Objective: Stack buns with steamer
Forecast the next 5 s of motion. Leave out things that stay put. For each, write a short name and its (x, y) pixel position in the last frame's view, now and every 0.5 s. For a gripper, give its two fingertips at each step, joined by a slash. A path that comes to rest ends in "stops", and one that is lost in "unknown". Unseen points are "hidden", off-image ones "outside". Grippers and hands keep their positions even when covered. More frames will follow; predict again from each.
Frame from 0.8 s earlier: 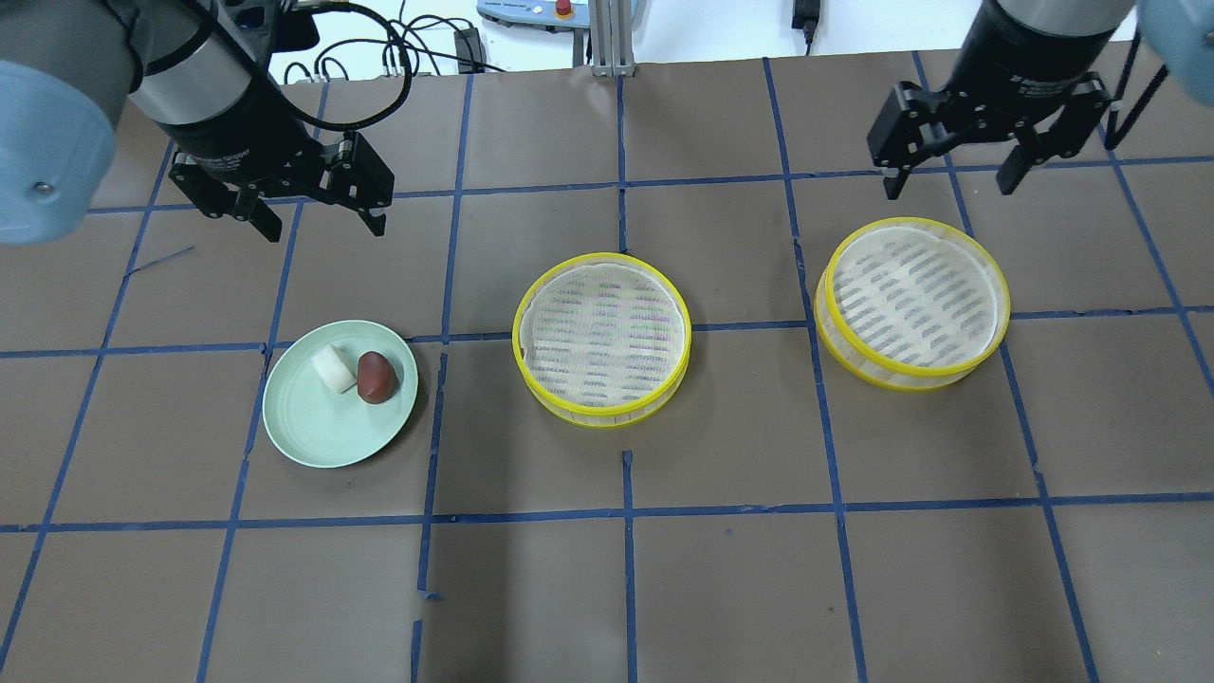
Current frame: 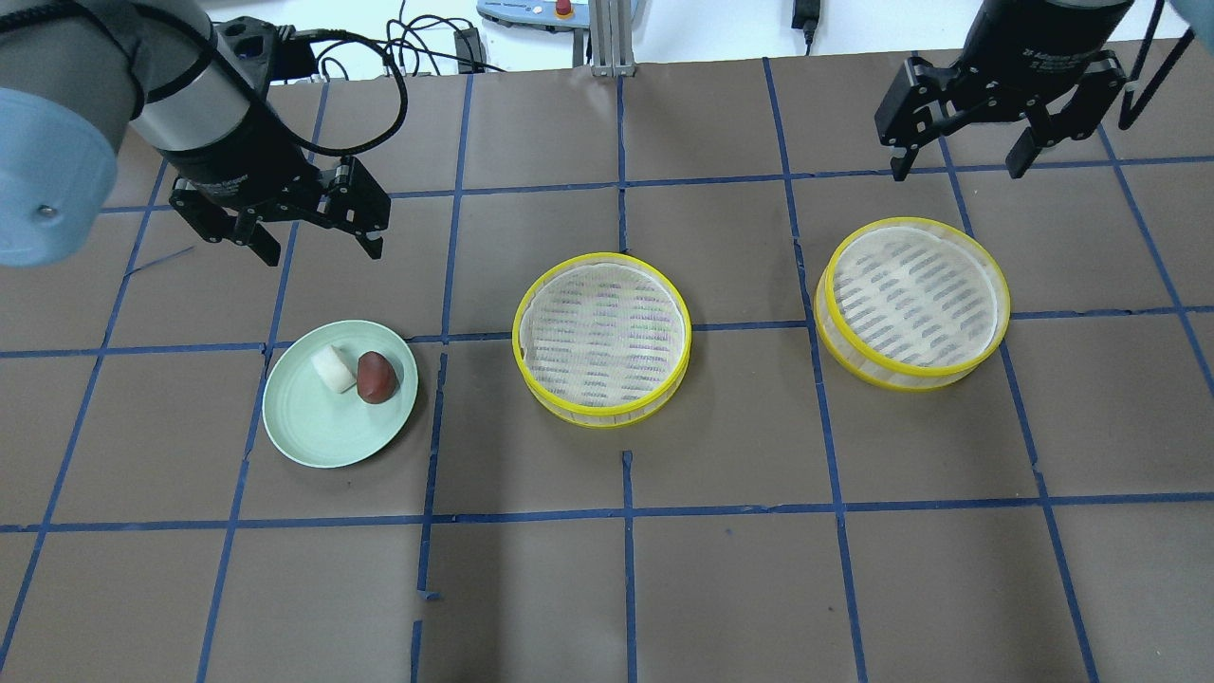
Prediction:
white bun: (334, 370) (334, 370) (334, 370) (333, 371) (332, 373) (375, 357) (462, 322) (548, 288) (564, 306) (570, 308) (575, 309)
yellow-rimmed steamer tray: (912, 304) (912, 304) (912, 304) (912, 304) (912, 304) (919, 299) (931, 291) (944, 283) (937, 277) (804, 279) (681, 284)
robot's left gripper: (284, 259)/(377, 251) (325, 277)/(406, 272) (316, 316)/(390, 317) (298, 348)/(364, 348) (314, 371)/(354, 370) (311, 334)/(318, 334) (384, 290)/(390, 290) (538, 276)/(544, 274) (548, 292)/(586, 279) (497, 270)/(566, 254) (351, 293)/(419, 290)
robot's right gripper: (898, 174)/(1005, 172) (939, 222)/(1031, 219) (907, 284)/(984, 281) (923, 284)/(994, 278) (961, 294)/(1025, 289) (971, 302)/(1018, 299) (991, 301)/(997, 300) (1020, 275)/(1027, 274) (1034, 265)/(1042, 264) (945, 264)/(952, 263) (759, 289)/(766, 290)

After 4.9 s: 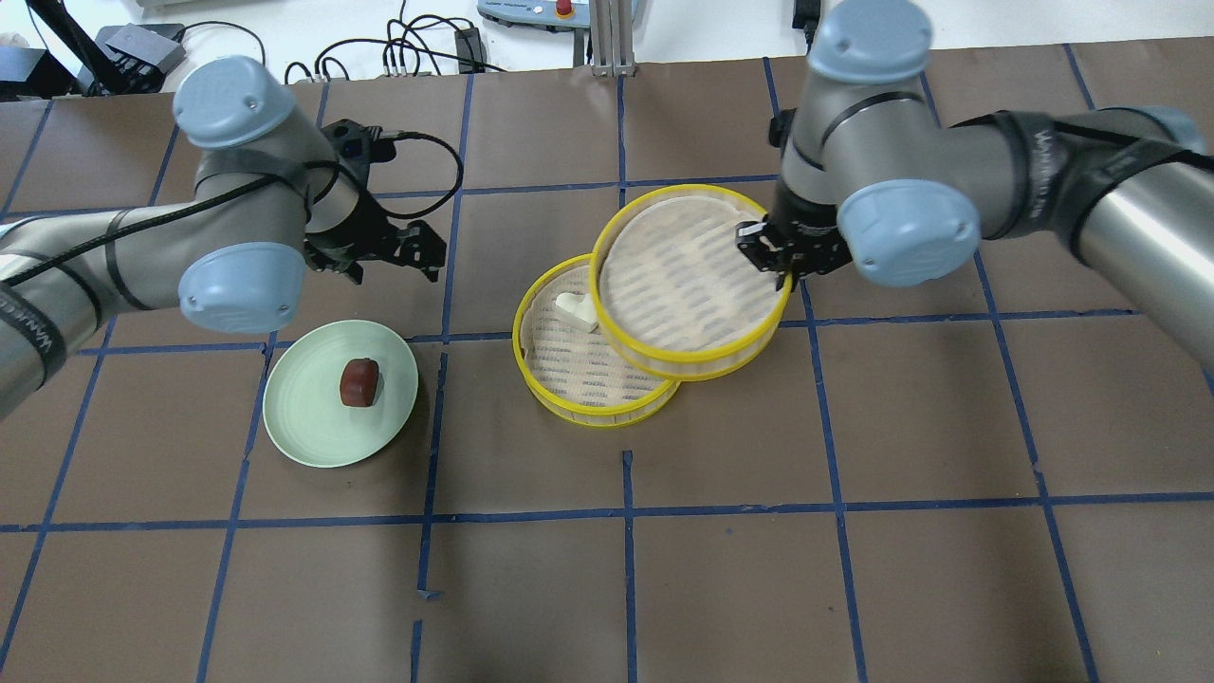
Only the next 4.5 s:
brown bun: (358, 381) (356, 384) (348, 372) (336, 327) (377, 267) (460, 245) (529, 244) (552, 258) (605, 289) (616, 296)
yellow-rimmed steamer tray: (689, 281) (631, 307) (592, 322) stops
robot's left gripper: (367, 280)/(436, 276) (318, 384)/(381, 380) (335, 395)/(374, 393) (334, 340)/(342, 339) (387, 265)/(395, 263) (450, 238)/(457, 235) (550, 248)/(557, 245) (544, 287)/(579, 272) (511, 293)/(581, 266) (380, 218)/(462, 208)
robot's right gripper: (784, 283)/(792, 284) (685, 325)/(692, 325) (681, 325)/(688, 326) (681, 321)/(688, 322) (686, 323)/(693, 323) (686, 324)/(693, 324) (674, 309)/(711, 311) (727, 239)/(810, 245) (810, 215)/(918, 221) (843, 215)/(957, 208)

